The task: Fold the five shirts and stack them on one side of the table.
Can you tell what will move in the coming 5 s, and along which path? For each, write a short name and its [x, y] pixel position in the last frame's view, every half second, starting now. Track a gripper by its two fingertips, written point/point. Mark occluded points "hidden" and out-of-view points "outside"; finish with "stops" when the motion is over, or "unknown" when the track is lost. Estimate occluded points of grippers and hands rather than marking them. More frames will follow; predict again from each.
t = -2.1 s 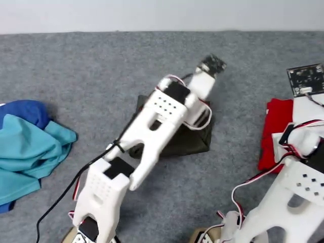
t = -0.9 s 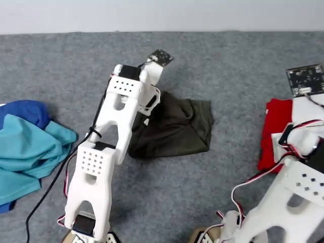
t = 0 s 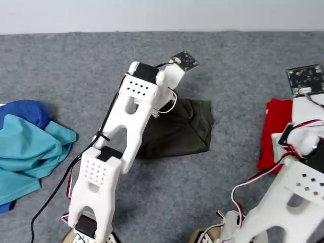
left gripper: [160, 112]/[156, 109] [197, 127]/[194, 123] [172, 121]/[164, 116] [146, 115]/[134, 108] [109, 117]/[96, 111] [65, 124]/[52, 121] [39, 128]/[26, 127] stops
right gripper: [283, 153]/[296, 154] [283, 153]/[296, 154] [274, 150]/[287, 151] [265, 147]/[278, 147] [248, 138]/[261, 136] [226, 124]/[238, 121] [211, 116]/[222, 112] [207, 116]/[216, 114] [203, 116]/[210, 115] [204, 113]/[210, 111] [195, 118]/[205, 116]

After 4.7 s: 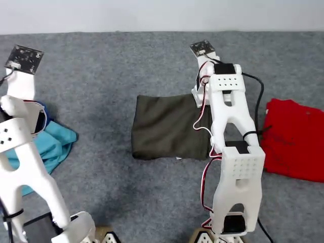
dark olive shirt: [174, 127] [174, 127] [183, 125] [192, 124] [197, 120] [201, 115] [202, 112] [202, 112] [205, 111] [214, 112] [244, 115]
right gripper: [204, 111]/[211, 109] [188, 123]/[200, 120] [201, 119]/[209, 117] [214, 115]/[218, 114] [215, 110]/[221, 109] [212, 104]/[221, 104] [199, 110]/[214, 111] [188, 113]/[208, 117] [195, 111]/[207, 116] [214, 115]/[220, 117] [246, 117]/[250, 118]

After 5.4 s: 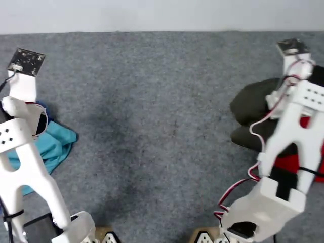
dark olive shirt: [277, 117] [298, 133] [300, 142] [300, 144] stops
teal shirt: [26, 156] [26, 156] [26, 156] [26, 156] [26, 156] [26, 156] [26, 156] [26, 156] [26, 156] [26, 156] [31, 149]
left gripper: [40, 130]/[28, 129] [40, 130]/[28, 129] [40, 130]/[28, 129] [40, 130]/[28, 129] [40, 130]/[28, 129] [40, 130]/[28, 129] [40, 133]/[29, 131] [40, 136]/[29, 134] [55, 142]/[39, 139] [66, 147]/[47, 143] [52, 110]/[48, 109]
right gripper: [276, 117]/[280, 119] [304, 129]/[309, 131] [313, 144]/[321, 147] [289, 154]/[302, 157] [266, 161]/[281, 162] [269, 160]/[283, 162] [263, 153]/[277, 155] [256, 146]/[271, 147] [253, 148]/[268, 149] [251, 151]/[265, 152] [253, 153]/[266, 154]

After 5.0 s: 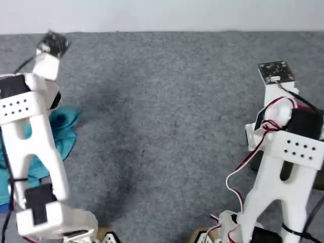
teal shirt: [31, 149] [85, 127] [106, 132] [127, 137] [134, 136] [132, 132] [129, 129] [124, 122] [123, 124] [126, 123] [126, 127]
left gripper: [52, 110]/[48, 109] [103, 86]/[99, 83] [103, 90]/[92, 87] [102, 94]/[85, 91] [101, 93]/[84, 90] [98, 89]/[88, 86] [96, 84]/[92, 82] [70, 77]/[66, 76] [57, 80]/[53, 79] [91, 72]/[86, 70] [116, 69]/[99, 67]
right gripper: [253, 153]/[266, 154] [253, 154]/[266, 155] [250, 158]/[264, 158] [248, 161]/[261, 161] [241, 162]/[254, 161] [231, 161]/[244, 160] [221, 160]/[233, 158] [221, 160]/[233, 158] [217, 159]/[229, 156] [238, 161]/[252, 161] [246, 164]/[259, 165]

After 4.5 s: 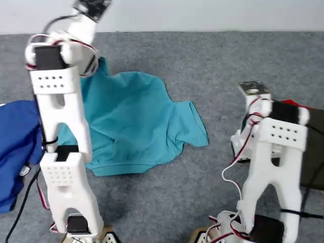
left gripper: [91, 72]/[86, 70] [116, 69]/[99, 67] [157, 96]/[140, 87] [181, 116]/[172, 109] [180, 111]/[176, 108] [190, 101]/[182, 95] [210, 140]/[198, 129] [201, 135]/[197, 131] [198, 129]/[194, 125] [196, 93]/[191, 89] [124, 61]/[118, 58]
right gripper: [238, 161]/[252, 161] [246, 164]/[259, 165] [249, 165]/[262, 167] [260, 169]/[272, 172] [261, 170]/[273, 172] [261, 170]/[273, 172] [261, 170]/[273, 172] [261, 170]/[273, 172] [261, 170]/[273, 172] [261, 170]/[274, 172] [245, 164]/[258, 164]

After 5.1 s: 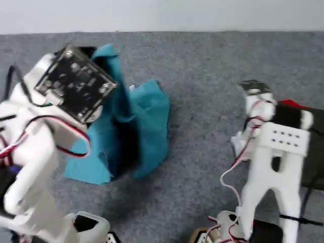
teal shirt: [117, 124] [110, 142] [99, 149] [96, 149] [96, 149] [96, 149] [96, 149] [96, 149] [95, 148] [91, 140] [95, 125]
left gripper: [100, 57]/[94, 53] [51, 110]/[46, 108] [22, 146]/[18, 145] [18, 161]/[14, 160] [18, 164]/[13, 163] [18, 164]/[13, 163] [18, 164]/[13, 163] [18, 164]/[13, 163] [17, 159]/[13, 158] [16, 132]/[11, 131] [12, 94]/[8, 93]
right gripper: [239, 161]/[252, 161] [189, 167]/[201, 161] [149, 169]/[159, 161] [133, 152]/[142, 146] [120, 162]/[130, 154] [113, 163]/[123, 154] [112, 168]/[120, 160] [112, 173]/[117, 168] [115, 171]/[119, 167] [132, 136]/[136, 133] [165, 97]/[170, 94]

